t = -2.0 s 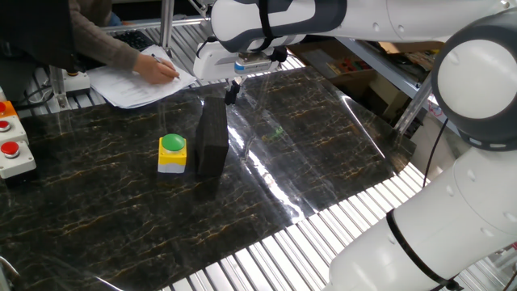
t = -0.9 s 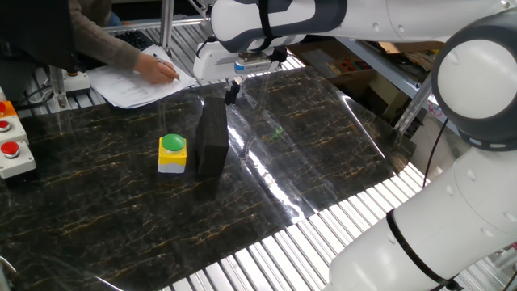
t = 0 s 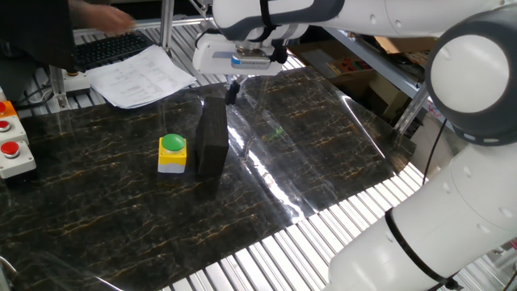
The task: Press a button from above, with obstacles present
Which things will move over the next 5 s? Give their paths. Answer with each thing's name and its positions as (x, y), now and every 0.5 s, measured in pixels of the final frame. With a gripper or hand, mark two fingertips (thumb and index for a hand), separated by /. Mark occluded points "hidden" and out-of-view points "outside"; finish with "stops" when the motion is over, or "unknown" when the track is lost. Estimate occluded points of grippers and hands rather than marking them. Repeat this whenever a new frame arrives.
human hand: (129, 31)/(135, 23) (44, 65)/(33, 65) (43, 65)/(32, 70) outside outside outside outside outside outside outside outside
gripper: (229, 104)/(229, 104) (230, 104)/(230, 104) (229, 104)/(229, 104) (220, 104)/(220, 104) (206, 99)/(206, 99) (192, 100)/(192, 100) (189, 102)/(189, 102) (189, 102)/(189, 102) (189, 102)/(189, 102) (187, 104)/(187, 104) (181, 110)/(181, 110)

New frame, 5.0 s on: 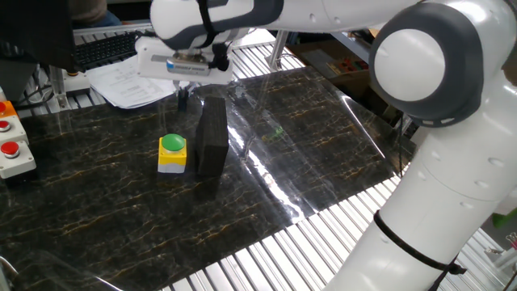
gripper: (181, 110)/(181, 110) (179, 117)/(179, 117) (176, 128)/(176, 128) (173, 133)/(173, 133) (173, 134)/(173, 134) (172, 136)/(172, 136) stops

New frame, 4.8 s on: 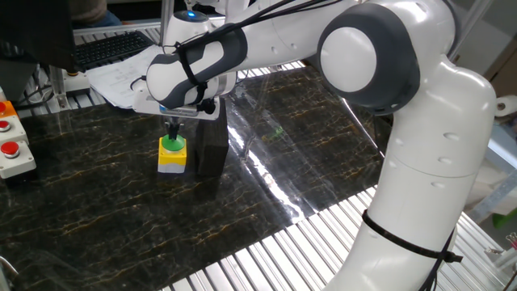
gripper: (172, 139)/(172, 139) (172, 139)/(172, 139) (171, 141)/(171, 141) (172, 142)/(172, 142) (174, 135)/(174, 135) (180, 130)/(180, 130) (184, 125)/(184, 125) (183, 125)/(183, 125) (182, 124)/(182, 124) (190, 116)/(190, 116) (205, 106)/(205, 106)

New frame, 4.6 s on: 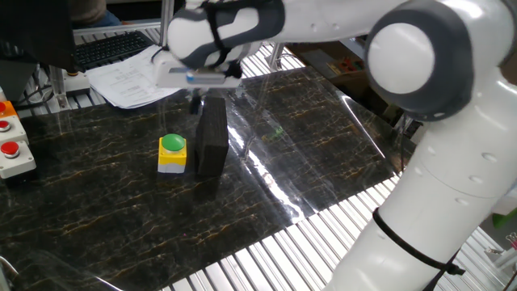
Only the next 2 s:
gripper: (195, 112)/(195, 112) (207, 105)/(207, 105) (213, 100)/(213, 100) stops

